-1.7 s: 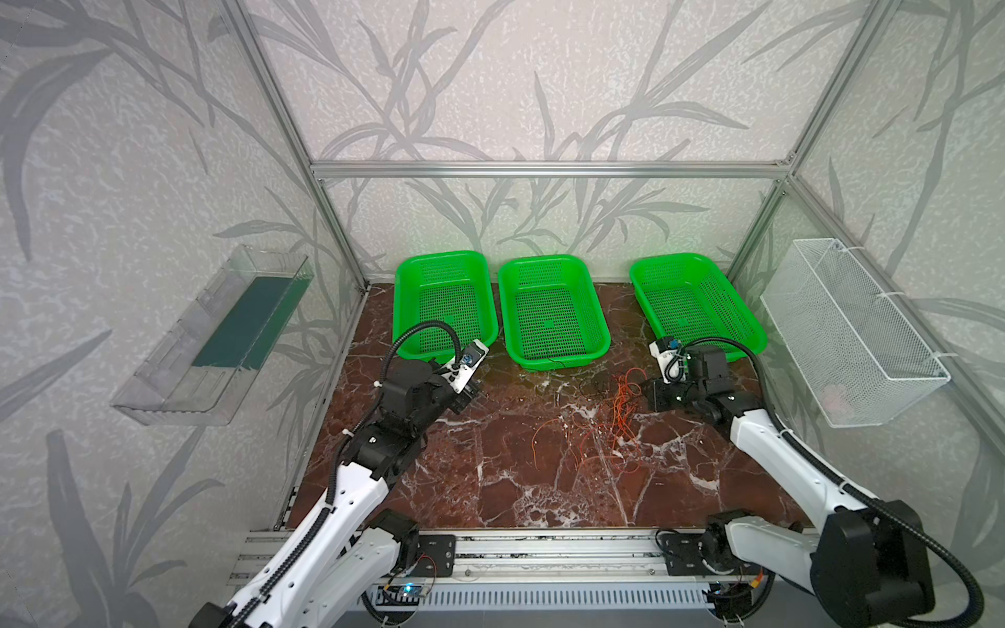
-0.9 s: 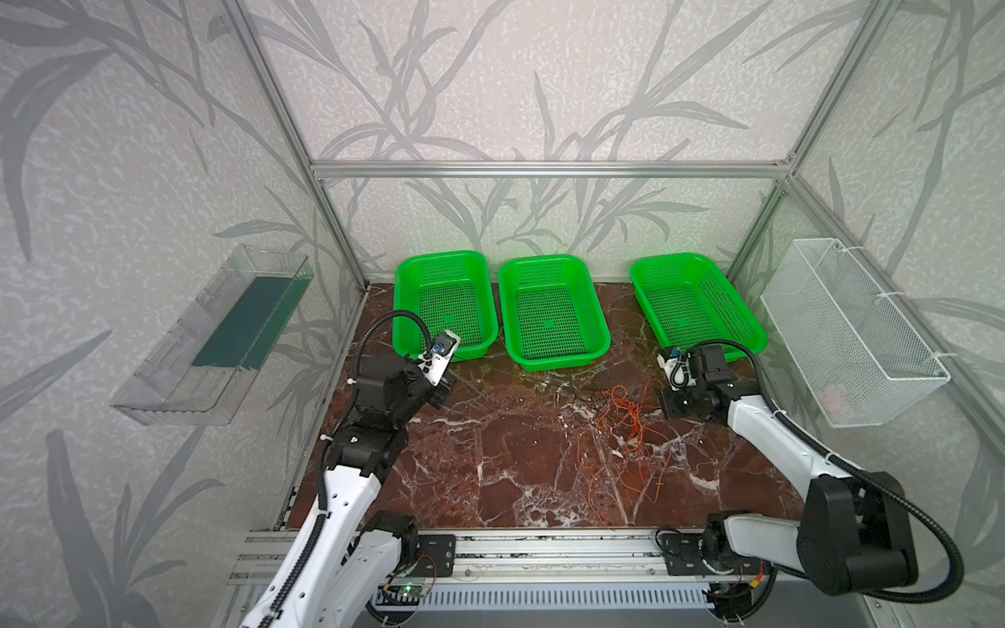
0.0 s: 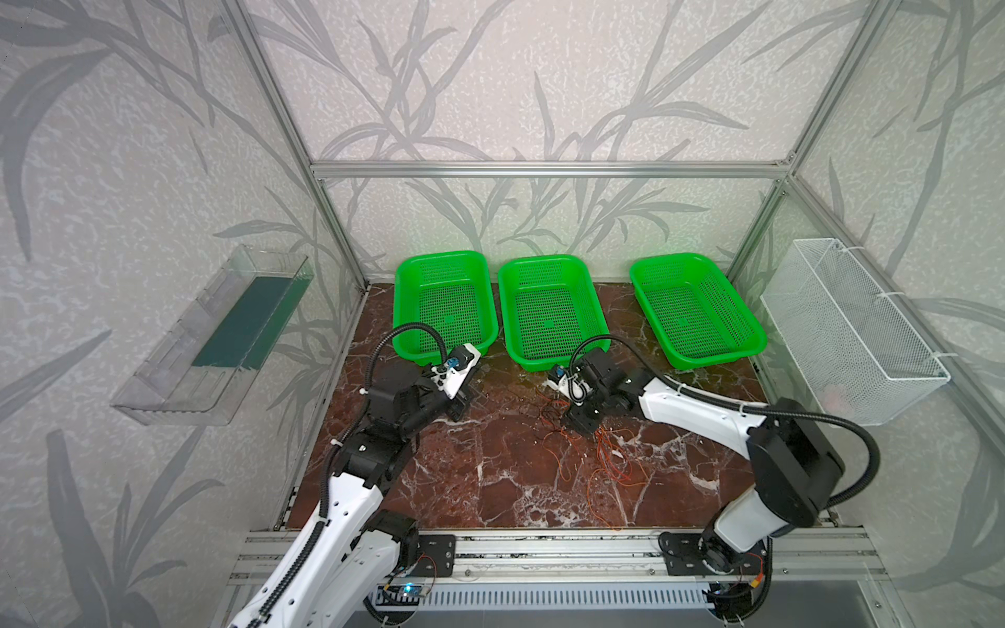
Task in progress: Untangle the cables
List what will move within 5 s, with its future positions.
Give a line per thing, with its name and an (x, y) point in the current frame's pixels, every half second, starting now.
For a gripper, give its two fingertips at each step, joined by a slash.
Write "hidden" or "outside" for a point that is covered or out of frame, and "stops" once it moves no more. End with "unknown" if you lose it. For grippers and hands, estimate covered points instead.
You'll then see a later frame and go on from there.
red cable: (611, 447) (609, 431) (608, 418) (609, 415) (607, 417) (602, 419) stops
orange cable: (605, 446) (605, 432) (604, 422) (603, 420) (601, 422) (598, 425) (595, 427) stops
black cable: (553, 413) (549, 407) (544, 401) (542, 399) (543, 400) (545, 402) (546, 403) (546, 401) (544, 393) (541, 380) (537, 367)
left gripper: (473, 392)/(476, 396) (453, 391)/(456, 393) (430, 386)/(434, 388) (417, 380)/(422, 382) (432, 379)/(436, 381) (457, 380)/(461, 382) (475, 379)/(478, 382) (480, 376)/(483, 379) (475, 368)/(478, 371) (464, 356)/(467, 359) (452, 344)/(455, 347)
right gripper: (562, 419)/(568, 411) (590, 404)/(594, 400) (624, 396)/(627, 392) (653, 397)/(657, 392) (632, 399)/(637, 393) (586, 403)/(592, 395) (555, 402)/(560, 394) (543, 394)/(547, 388) (559, 390)/(562, 385) (593, 389)/(596, 384) (627, 388)/(630, 383)

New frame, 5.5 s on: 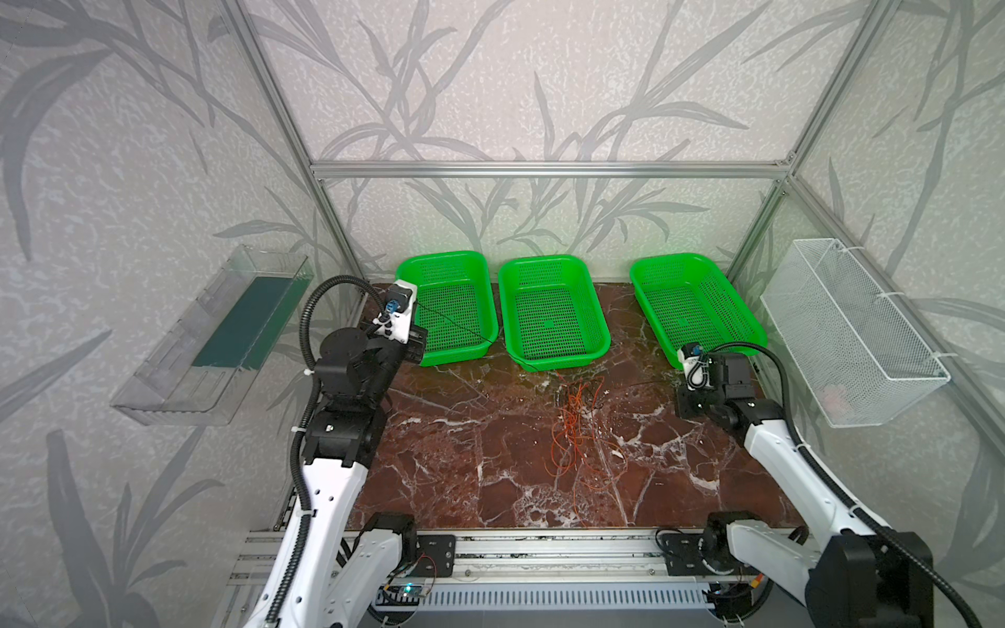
red cable: (573, 418) (561, 419) (558, 419) (557, 421) (556, 422) (556, 422) (556, 422) (556, 422) (552, 424) (549, 425) (549, 432)
orange cable: (567, 432) (559, 438) (552, 431) (550, 432) (548, 433) (548, 433) (548, 433) (548, 433) (547, 436) (547, 439) (555, 440)
black cable: (509, 367) (490, 356) (511, 387) (515, 397) (518, 403) (523, 408) (528, 410) (528, 410) (530, 411) (532, 413) (536, 416)
left gripper: (421, 325)/(426, 327) (407, 317)/(411, 319) (435, 314)/(445, 317) (435, 349)/(448, 352) (433, 389)/(446, 392) (463, 405)/(473, 412) (495, 411)/(501, 422) (506, 402)/(510, 413) (513, 401)/(517, 412) (521, 399)/(523, 410) (526, 399)/(528, 404)
right gripper: (677, 396)/(680, 392) (688, 397)/(691, 394) (635, 397)/(641, 390) (614, 400)/(620, 391) (606, 403)/(612, 394) (589, 401)/(595, 392) (574, 399)/(580, 389) (568, 402)/(575, 392) (559, 404)/(565, 395) (550, 406)/(555, 397) (541, 403)/(545, 396)

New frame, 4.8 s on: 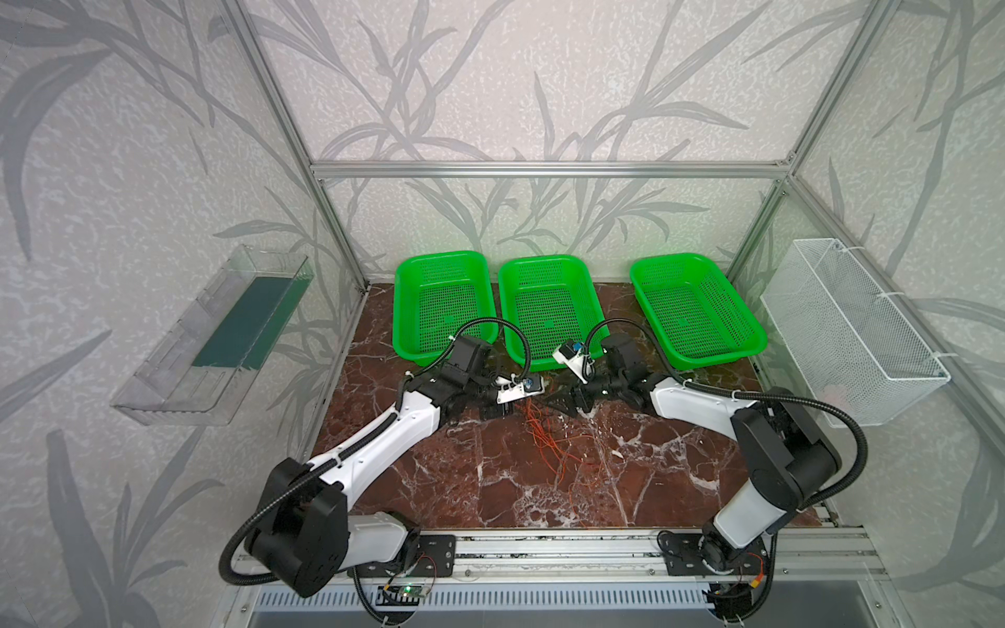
red cable: (546, 433) (553, 430) (548, 421) (570, 432) (569, 419) (592, 407) (587, 392) (554, 408) (539, 423) (560, 421) (586, 413)
orange cable: (553, 441) (559, 438) (556, 429) (572, 440) (570, 428) (590, 405) (573, 385) (543, 407) (530, 425) (552, 422) (579, 413)
black cable: (534, 416) (540, 416) (543, 411) (556, 419) (558, 415) (572, 402) (543, 385) (531, 399) (530, 412) (541, 408) (555, 395)
left gripper: (525, 402)/(526, 407) (529, 396)/(531, 400) (526, 386)/(528, 391) (540, 394)/(542, 399) (544, 394)/(545, 399) (545, 392)/(546, 397) (495, 369)/(496, 374) (506, 377)/(507, 382) (520, 382)/(521, 387) (525, 374)/(526, 379) (525, 355)/(526, 359)
right gripper: (545, 405)/(550, 397) (535, 400)/(539, 394) (595, 383)/(600, 375) (543, 408)/(548, 400) (565, 389)/(568, 384) (587, 374)/(590, 369) (634, 386)/(638, 382) (612, 396)/(619, 388) (554, 395)/(561, 387) (529, 393)/(535, 386) (548, 382)/(553, 377)

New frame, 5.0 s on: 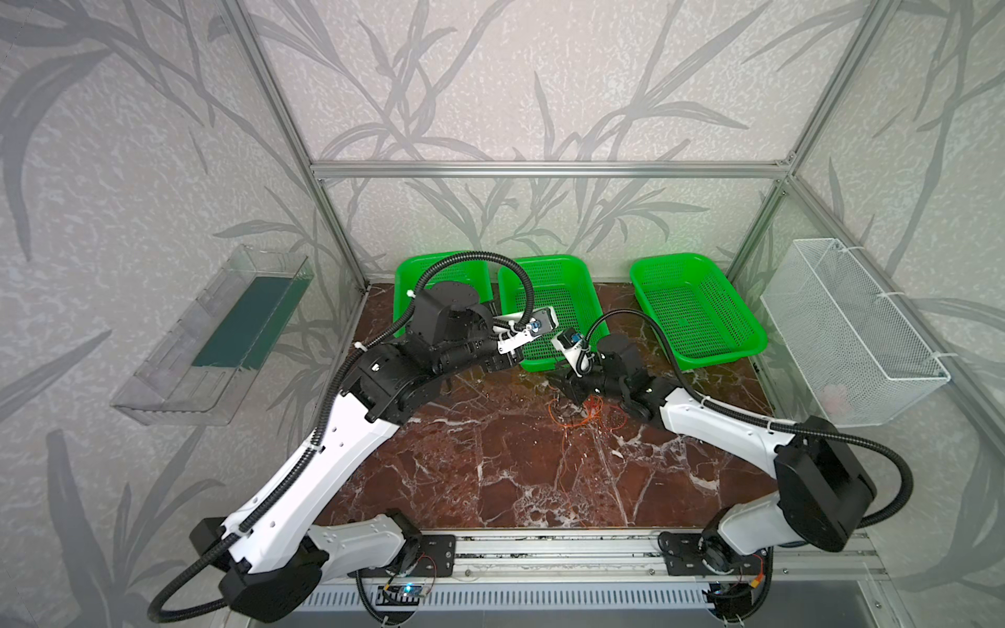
red cable: (587, 413) (574, 383) (596, 360) (628, 366) (602, 381) (591, 379) (590, 373) (580, 374) (570, 372) (566, 354) (562, 358)
orange cable: (581, 413) (560, 374) (580, 352) (615, 355) (586, 376) (578, 377) (582, 371) (574, 374) (565, 371) (561, 353) (557, 357)
black cable: (556, 394) (545, 353) (524, 327) (540, 343) (564, 395) (572, 403) (572, 401) (569, 404) (567, 403) (566, 390) (563, 392)
left gripper: (525, 353)/(526, 358) (494, 302)/(497, 305) (462, 289)/(466, 292) (455, 311)/(458, 314) (514, 371)/(521, 379) (563, 379)/(567, 388) (566, 364)/(570, 371) (564, 363)/(568, 366) (557, 359)/(559, 363) (538, 349)/(540, 352) (538, 353)/(540, 356)
right gripper: (550, 382)/(554, 377) (578, 395)/(581, 390) (609, 378)/(612, 373) (644, 369)/(648, 364) (610, 389)/(614, 383) (595, 389)/(600, 382) (591, 388)/(596, 380) (586, 387)/(590, 380) (580, 387)/(585, 382) (596, 387)/(600, 383) (582, 388)/(586, 383)

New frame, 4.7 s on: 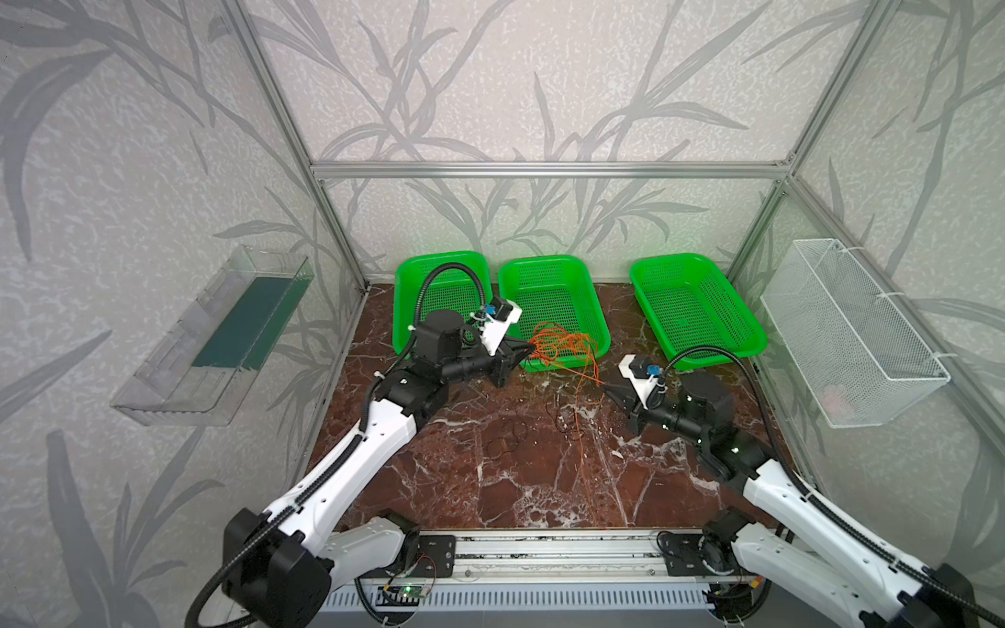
red cable: (565, 349) (560, 362) (559, 370) (558, 363) (540, 343) (547, 377) (562, 388) (570, 391) (576, 392) (579, 391) (590, 361)
orange cable: (559, 347) (556, 363) (556, 373) (557, 368) (546, 350) (548, 383) (560, 392) (568, 395) (573, 398) (575, 399) (581, 382)
black cable: (565, 386) (561, 395) (560, 400) (560, 392) (553, 373) (546, 407) (555, 415) (562, 418) (566, 420) (567, 422) (570, 411)
left gripper: (532, 345)/(534, 349) (541, 356)/(543, 359) (547, 364)/(549, 367) (541, 362)/(543, 365) (506, 348)/(508, 351) (523, 364)/(524, 367) (539, 372)/(541, 377) (547, 374)/(550, 382) (559, 384)/(562, 394) (575, 403)/(578, 413) (565, 408)/(567, 413)
right gripper: (601, 386)/(605, 383) (573, 389)/(577, 383) (559, 386)/(563, 379) (577, 375)/(580, 371) (620, 379)/(623, 374) (594, 385)/(599, 377) (581, 378)/(586, 371) (578, 372)/(583, 366) (577, 369)/(582, 363) (579, 369)/(583, 364) (597, 339)/(598, 334)

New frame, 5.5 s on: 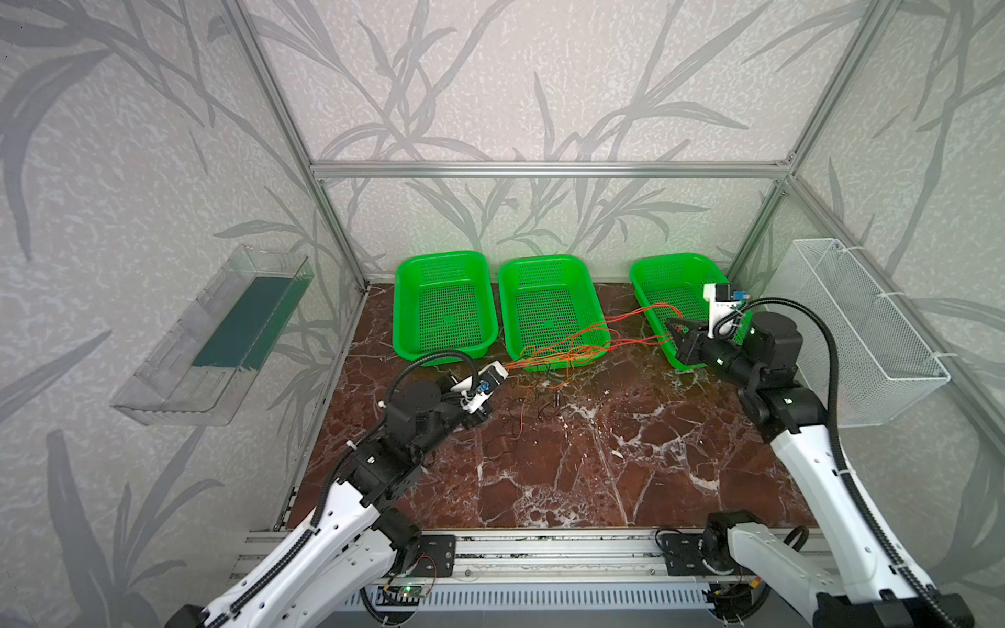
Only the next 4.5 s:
red cable: (609, 334) (685, 345) (612, 385) (607, 387) (601, 389) (601, 390) (606, 386) (612, 364) (618, 334) (601, 306)
orange cable: (546, 366) (479, 392) (501, 393) (503, 406) (505, 420) stops
black cable: (543, 400) (501, 414) (506, 418) (511, 421) (516, 425) stops
left gripper: (495, 391)/(498, 394) (451, 388)/(454, 391) (476, 374)/(481, 382) (514, 378)/(520, 387) (553, 382)/(559, 392) (567, 376)/(571, 385) (575, 367)/(578, 371) (584, 329)/(587, 332) (573, 279)/(576, 282) (511, 234)/(514, 237)
right gripper: (666, 323)/(669, 319) (705, 342)/(708, 338) (630, 367)/(633, 363) (622, 370)/(625, 365) (614, 372)/(617, 367) (612, 373)/(616, 367) (611, 377)/(618, 368) (615, 387)/(622, 378) (627, 395)/(633, 387) (649, 399)/(655, 391)

